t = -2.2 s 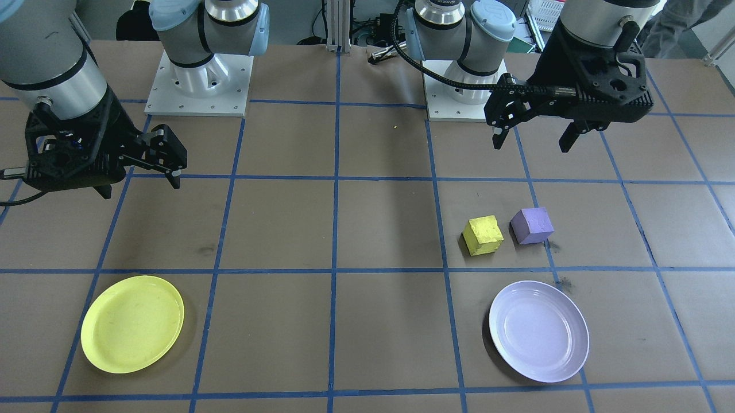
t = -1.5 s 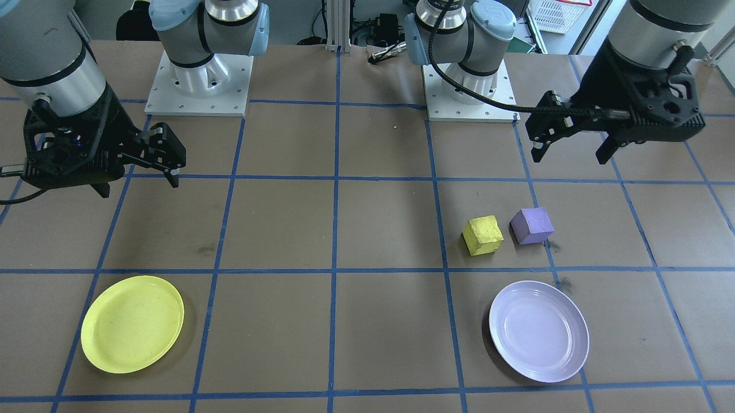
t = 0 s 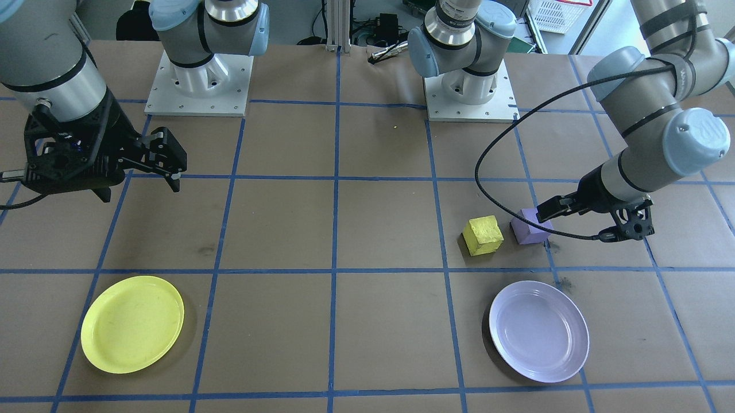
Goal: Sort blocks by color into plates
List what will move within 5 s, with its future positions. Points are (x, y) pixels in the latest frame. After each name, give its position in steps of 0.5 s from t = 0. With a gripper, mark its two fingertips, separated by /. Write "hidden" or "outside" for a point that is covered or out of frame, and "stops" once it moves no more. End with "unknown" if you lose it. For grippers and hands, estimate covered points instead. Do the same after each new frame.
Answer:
purple block: (532, 225) (532, 225) (532, 225) (533, 224) (534, 223) (541, 227) (558, 237) (560, 266) (554, 305) (550, 319) (547, 325)
right gripper: (536, 215)/(558, 226) (529, 220)/(534, 232) (526, 219)/(526, 233) (526, 218)/(524, 233) (528, 217)/(527, 232) (536, 220)/(534, 236) (553, 230)/(550, 247) (553, 260)/(551, 276) (546, 298)/(543, 315) (535, 307)/(544, 323) (522, 304)/(547, 319)

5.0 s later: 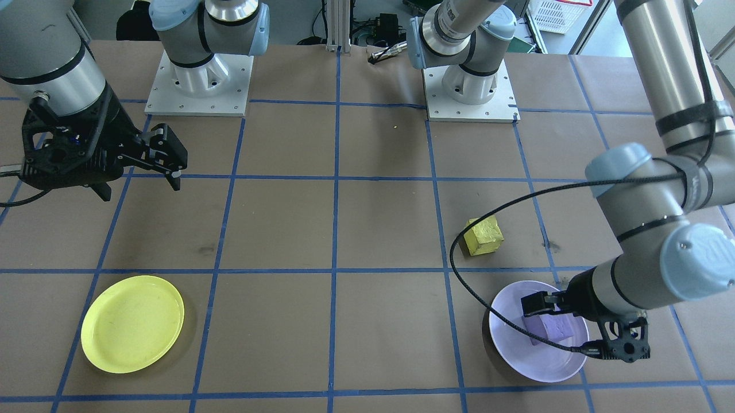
yellow block: (482, 235) (482, 235) (482, 235) (482, 235) (482, 235) (482, 235) (482, 235) (482, 235) (481, 234) (480, 232) (437, 225)
right gripper: (523, 304)/(548, 319) (502, 266)/(510, 282) (482, 229)/(473, 246) (481, 227)/(475, 243) (480, 226)/(475, 241) (478, 226)/(473, 240) (476, 226)/(471, 239) (474, 226)/(471, 239) (472, 223)/(475, 239) (471, 220)/(479, 239) (427, 212)/(442, 230)

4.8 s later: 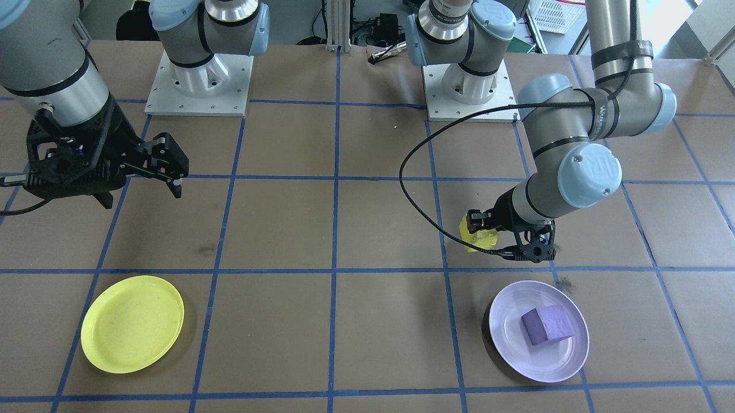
yellow block: (479, 232) (394, 218) (333, 213) (294, 215) (264, 218) (255, 222) (246, 226) stops
left gripper: (179, 196)/(109, 208) (179, 196)/(109, 208) (179, 196)/(109, 207) (178, 196)/(108, 207) (177, 196)/(107, 207) (175, 197)/(105, 207) (173, 197)/(103, 208) (174, 197)/(105, 208) (174, 196)/(105, 209) (173, 195)/(103, 211) (194, 192)/(139, 211)
right gripper: (470, 219)/(481, 239) (383, 206)/(403, 222) (321, 201)/(345, 215) (279, 204)/(307, 216) (248, 208)/(279, 218) (239, 214)/(270, 223) (230, 220)/(262, 228) (222, 220)/(265, 229) (229, 215)/(279, 226) (243, 209)/(296, 223) (322, 178)/(381, 189)

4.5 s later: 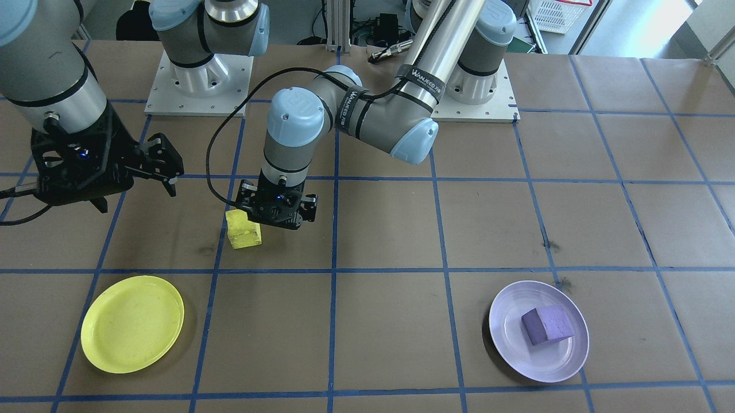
yellow block: (243, 227) (243, 227) (243, 227) (243, 227) (243, 227) (243, 227) (243, 227) (221, 237) (167, 260) (138, 281) (135, 300)
left gripper: (173, 195)/(103, 211) (194, 192)/(140, 211) (215, 189)/(176, 210) (238, 193)/(211, 216) (261, 209)/(240, 233) (260, 212)/(242, 236) (260, 215)/(245, 239) (237, 226)/(219, 247) (185, 247)/(156, 262) (156, 267)/(123, 281) (154, 287)/(124, 307)
right gripper: (243, 209)/(296, 223) (323, 178)/(382, 189) (403, 147)/(469, 155) (463, 116)/(534, 121) (478, 87)/(553, 92) (480, 85)/(554, 89) (481, 84)/(556, 86) (482, 82)/(556, 84) stops

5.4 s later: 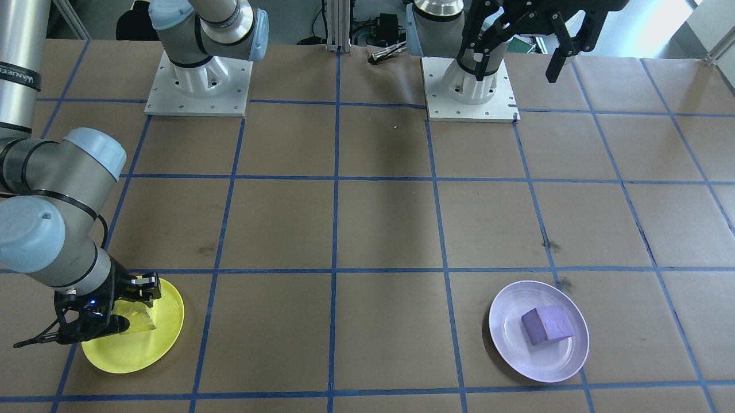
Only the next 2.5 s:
yellow block: (133, 314) (135, 322) (137, 331) stops
left gripper: (153, 301)/(124, 325) (147, 283)/(103, 301) (141, 265)/(83, 278) (150, 230)/(83, 235) (189, 161)/(123, 159) (208, 145)/(145, 145)

